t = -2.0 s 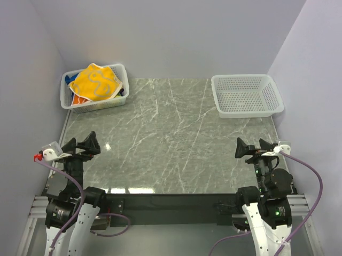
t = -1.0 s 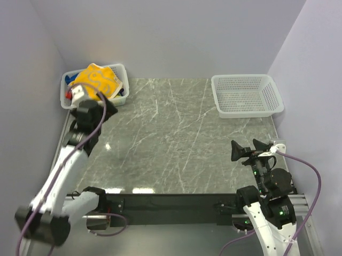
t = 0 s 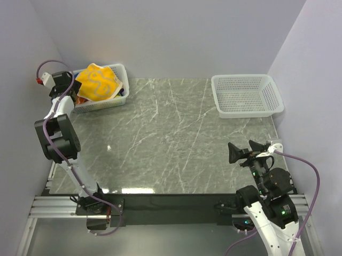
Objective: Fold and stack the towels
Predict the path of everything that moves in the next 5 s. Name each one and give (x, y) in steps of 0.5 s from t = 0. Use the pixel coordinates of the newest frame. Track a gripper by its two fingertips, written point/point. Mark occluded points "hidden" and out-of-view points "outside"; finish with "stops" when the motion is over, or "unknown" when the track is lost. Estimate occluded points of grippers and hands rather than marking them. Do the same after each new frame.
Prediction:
yellow and grey duck towel: (96, 83) (96, 83) (104, 83) (129, 85) (154, 87) (161, 131) (160, 140) (160, 136) stops
robot's left gripper: (71, 96)/(76, 85) (74, 95)/(77, 89) (75, 88)/(75, 88) (86, 41)/(86, 41) (139, 37)/(139, 37) (154, 119)/(154, 119) (160, 103)/(165, 100) (133, 122)/(145, 116) (110, 132)/(124, 126) (111, 134)/(124, 128) (118, 138)/(129, 131)
robot's right gripper: (229, 142)/(248, 140) (228, 142)/(247, 140) (227, 143)/(246, 140) (227, 143)/(246, 140) (242, 139)/(263, 135) (221, 125)/(239, 120) (186, 138)/(201, 134) (171, 158)/(180, 150) (167, 161)/(172, 153) (170, 159)/(172, 155) (170, 158)/(170, 158)

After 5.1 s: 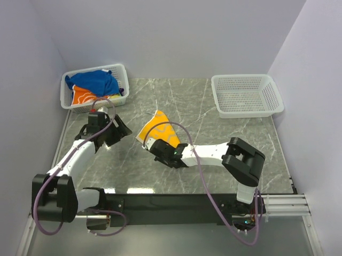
yellow and grey duck towel: (160, 136) (160, 136) (160, 136) (160, 137) (160, 137) (160, 137) (160, 137) (160, 137) (157, 134) (155, 121) (164, 117)
robot's left gripper: (120, 139)/(131, 132) (132, 144)/(140, 139) (134, 136)/(140, 133) (135, 136)/(140, 134) (137, 137)/(137, 137) (136, 140)/(141, 138) (135, 141)/(140, 140) (138, 139)/(138, 139) (134, 127)/(134, 127) (130, 83)/(130, 83) (120, 77)/(120, 77)
robot's right gripper: (170, 158)/(170, 158) (166, 158)/(166, 158) (165, 159)/(165, 159) (165, 159)/(165, 159) (165, 159)/(165, 159) (164, 159)/(164, 159) (166, 160)/(166, 160) (166, 161)/(166, 161) (166, 144)/(166, 144) (180, 102)/(180, 102) (190, 99)/(190, 99)

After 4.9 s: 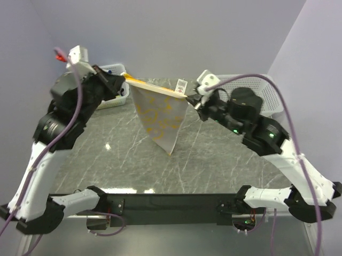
yellow and grey duck towel: (159, 111) (182, 140) (196, 157) (193, 151) (193, 151) (193, 151) (193, 151) (193, 151) (189, 149) (181, 148) (175, 150)
robot's left gripper: (122, 76)/(122, 76) (102, 77)/(102, 77) (124, 105)/(136, 102) (118, 124)/(134, 118) (135, 131)/(147, 127) (145, 131)/(155, 129) (148, 133)/(153, 132) (151, 133)/(151, 133) (141, 134)/(141, 134) (136, 127)/(136, 127) (136, 118)/(136, 118)
robot's right gripper: (188, 97)/(188, 97) (203, 113)/(203, 113) (177, 111)/(177, 111) (167, 97)/(177, 92) (205, 128)/(215, 128) (207, 142)/(217, 144) (208, 143)/(218, 145) (209, 147)/(218, 149) (208, 150)/(218, 153) (201, 159)/(211, 159) (184, 171)/(194, 168)

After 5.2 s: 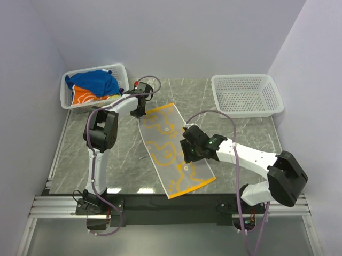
yellow and grey duck towel: (173, 151) (172, 154) (170, 157) (170, 157) (170, 157) (170, 157) (170, 157) (170, 154) (166, 132) (165, 124) (164, 128)
robot's left gripper: (137, 117)/(137, 117) (139, 116)/(139, 116) (145, 114)/(145, 114) (146, 115)/(146, 115) (148, 116)/(148, 116) (148, 116)/(148, 116) (147, 116)/(147, 116) (143, 113)/(143, 113) (144, 85)/(144, 85) (144, 87)/(144, 87) (139, 89)/(139, 89)
robot's right gripper: (185, 160)/(193, 157) (185, 161)/(190, 160) (182, 172)/(189, 169) (184, 114)/(192, 112) (180, 109)/(186, 107) (179, 113)/(186, 112) (180, 112)/(183, 112) (182, 111)/(182, 110) (185, 87)/(186, 87) (187, 85)/(187, 85) (186, 93)/(186, 92)

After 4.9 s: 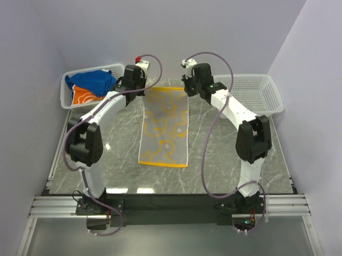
yellow and grey duck towel: (165, 127) (164, 132) (163, 138) (163, 142) (165, 142) (166, 142) (167, 143) stops
robot's left gripper: (140, 89)/(140, 89) (139, 110)/(139, 110) (139, 121)/(139, 121) (137, 146)/(137, 146) (143, 153)/(143, 153) (143, 150)/(143, 150) (142, 145)/(142, 145) (144, 158)/(144, 158) (136, 161)/(142, 160) (136, 154)/(143, 151) (144, 163)/(146, 162)
robot's right gripper: (186, 90)/(186, 90) (187, 111)/(187, 111) (188, 121)/(188, 121) (185, 143)/(185, 143) (189, 148)/(189, 148) (190, 144)/(191, 144) (192, 139)/(192, 139) (192, 151)/(192, 151) (191, 155)/(196, 155) (187, 149)/(192, 149) (187, 158)/(190, 158)

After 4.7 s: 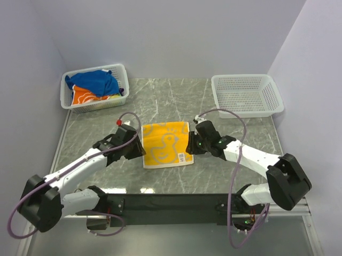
robot's left gripper: (141, 154)/(145, 153) (144, 163)/(146, 162) (139, 158)/(147, 154) (148, 141)/(153, 139) (146, 149)/(151, 146) (154, 133)/(159, 130) (154, 131)/(157, 129) (153, 132)/(156, 129) (151, 126)/(154, 124) (148, 131)/(151, 129) (136, 128)/(148, 122)
robot's right gripper: (186, 150)/(190, 150) (187, 158)/(190, 159) (185, 149)/(192, 150) (180, 134)/(186, 135) (183, 142)/(189, 144) (171, 122)/(179, 125) (172, 124)/(178, 128) (178, 122)/(184, 126) (177, 120)/(184, 122) (181, 136)/(188, 137) (183, 128)/(191, 126)

